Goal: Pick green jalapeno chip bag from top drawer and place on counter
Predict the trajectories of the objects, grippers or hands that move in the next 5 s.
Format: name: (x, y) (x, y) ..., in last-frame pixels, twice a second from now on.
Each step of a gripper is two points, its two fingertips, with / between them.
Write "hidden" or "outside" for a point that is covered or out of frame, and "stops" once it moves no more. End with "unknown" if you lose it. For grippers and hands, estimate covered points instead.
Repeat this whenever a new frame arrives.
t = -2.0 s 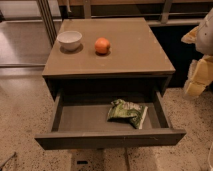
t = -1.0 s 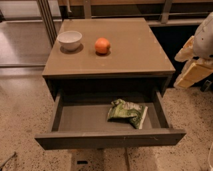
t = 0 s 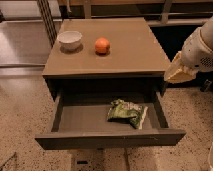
robot gripper: (166, 80)/(165, 77) (160, 89)/(159, 85) (143, 96)/(142, 92) (130, 100)/(129, 96) (123, 104)/(122, 99) (119, 107)/(120, 99) (117, 111)/(119, 96) (117, 113)/(122, 93) (119, 116)/(124, 94) (119, 117)/(123, 98) (120, 111)/(122, 102)

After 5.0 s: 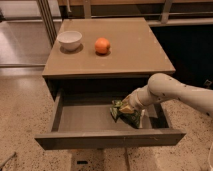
green jalapeno chip bag: (129, 113) (129, 111) (127, 106) (127, 94) (128, 89) (131, 72) (132, 69) (136, 58) (140, 48) (141, 46) (141, 48)
robot gripper: (120, 111)/(122, 102) (120, 108)/(121, 102) (118, 103)/(119, 97) (117, 89)/(118, 83) (118, 84)/(120, 78) (121, 66)/(122, 59) (122, 64)/(123, 57) (127, 53)/(128, 46) (132, 42)/(133, 35) (133, 40)/(135, 34) (135, 42)/(137, 36)

